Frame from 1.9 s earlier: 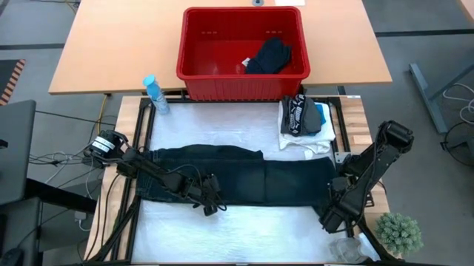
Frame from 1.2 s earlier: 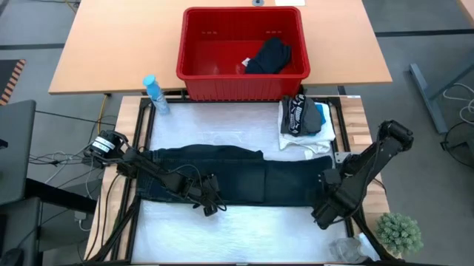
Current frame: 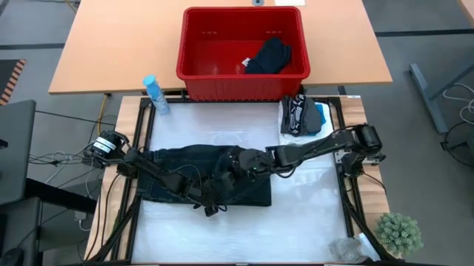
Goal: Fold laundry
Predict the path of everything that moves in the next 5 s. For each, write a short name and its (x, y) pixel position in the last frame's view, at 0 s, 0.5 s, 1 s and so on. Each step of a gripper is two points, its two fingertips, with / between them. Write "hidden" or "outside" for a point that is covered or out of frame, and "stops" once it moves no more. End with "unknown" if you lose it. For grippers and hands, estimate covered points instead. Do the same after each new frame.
robot's left gripper: (216, 193)/(216, 193) (216, 194)/(216, 194) (216, 195)/(216, 195) (216, 195)/(216, 195) (216, 195)/(216, 195) (216, 195)/(216, 195) (216, 194)/(216, 194) (216, 195)/(216, 195) (207, 197)/(207, 197) (190, 186)/(190, 186) (212, 195)/(212, 198)
robot's right gripper: (215, 175)/(216, 175) (206, 177)/(208, 172) (256, 163)/(259, 153) (266, 160)/(268, 151) (271, 166)/(273, 158) (270, 169)/(271, 166) (259, 154)/(259, 154) (254, 151)/(255, 148) (254, 160)/(254, 150) (250, 157)/(250, 147) (250, 157)/(251, 148)

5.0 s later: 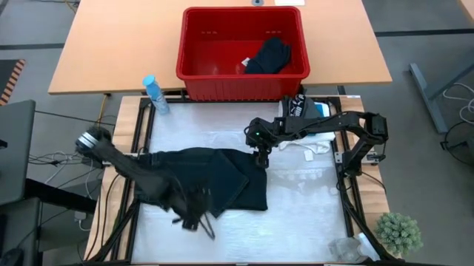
robot's left gripper: (211, 199)/(211, 203) (219, 213)/(217, 220) (220, 211)/(217, 218) (220, 212)/(218, 219) (220, 208)/(217, 215) (216, 200)/(216, 201) (189, 171)/(189, 171) (176, 172)/(176, 172) (162, 191)/(162, 191) (146, 191)/(146, 191) (141, 183)/(141, 183)

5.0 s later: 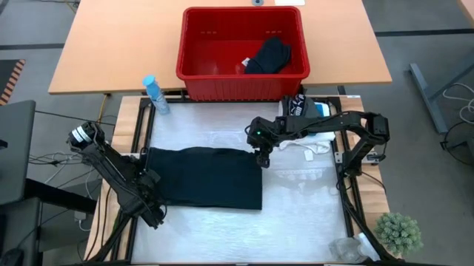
dark blue jeans: (199, 178) (199, 178) (199, 178) (201, 177) (204, 177) (207, 176) stops
robot's left gripper: (141, 183)/(141, 184) (141, 183)/(142, 185) (138, 186)/(143, 192) (169, 169)/(175, 172) (166, 174)/(171, 176) (169, 178)/(173, 180) (172, 179)/(176, 182) (217, 168)/(220, 172) (253, 185)/(253, 185) (269, 190)/(269, 190) (262, 197)/(262, 197)
robot's right gripper: (251, 157)/(252, 149) (245, 161)/(245, 153) (245, 170)/(245, 162) (245, 172)/(245, 163) (256, 171)/(257, 163) (255, 157)/(256, 148) (265, 163)/(265, 155) (263, 159)/(263, 156) (264, 159)/(264, 157) (266, 159)/(266, 158) (266, 152)/(266, 152)

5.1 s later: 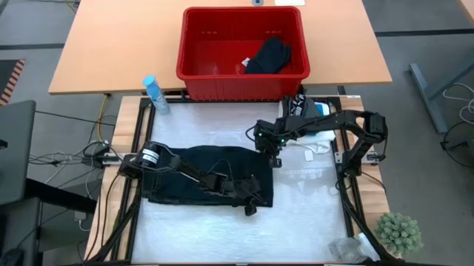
robot's left gripper: (261, 197)/(261, 197) (259, 202)/(259, 202) (259, 203)/(259, 203) (259, 203)/(259, 203) (259, 203)/(259, 203) (259, 204)/(259, 204) (267, 201)/(267, 201) (297, 181)/(297, 181) (320, 157)/(320, 157) (243, 103)/(243, 103) (205, 141)/(205, 141)
robot's right gripper: (266, 151)/(266, 150) (275, 153)/(275, 149) (273, 164)/(273, 157) (270, 169)/(270, 162) (269, 159)/(269, 159) (274, 147)/(274, 144) (284, 124)/(285, 121) (347, 113)/(347, 110) (370, 123)/(369, 121) (346, 123)/(344, 120) (312, 130)/(310, 128)

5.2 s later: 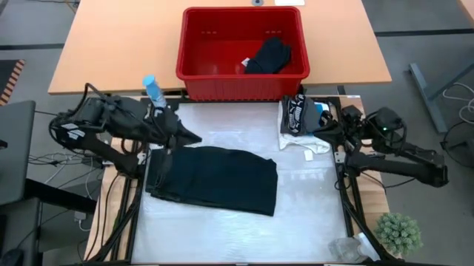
dark blue jeans: (213, 179) (213, 179) (213, 179) (213, 179) (213, 179) (217, 179) (224, 180) (230, 181) stops
robot's left gripper: (202, 141)/(202, 141) (212, 147)/(212, 147) (215, 157)/(215, 157) (209, 160)/(209, 160) (209, 167)/(209, 167) (228, 179)/(228, 179) (237, 166)/(237, 166) (222, 167)/(222, 167) (214, 175)/(214, 175) (180, 167)/(180, 167) (176, 151)/(176, 151)
robot's right gripper: (311, 133)/(308, 131) (307, 143)/(305, 140) (300, 150)/(298, 147) (289, 154)/(288, 151) (284, 159)/(283, 157) (283, 156)/(282, 153) (281, 156)/(281, 154) (262, 184)/(262, 184) (262, 197)/(262, 197) (265, 198)/(265, 198) (266, 198)/(266, 198)

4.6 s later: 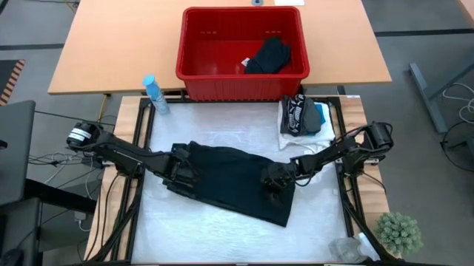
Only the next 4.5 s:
dark blue jeans: (230, 182) (231, 182) (231, 182) (231, 182) (231, 183) (232, 183) (234, 185) (239, 187) stops
robot's left gripper: (178, 167)/(178, 167) (190, 157)/(190, 157) (184, 181)/(184, 181) (183, 187)/(183, 187) (195, 160)/(195, 160) (200, 150)/(200, 150) (206, 157)/(206, 157) (212, 159)/(212, 159) (198, 137)/(198, 137) (220, 154)/(220, 154)

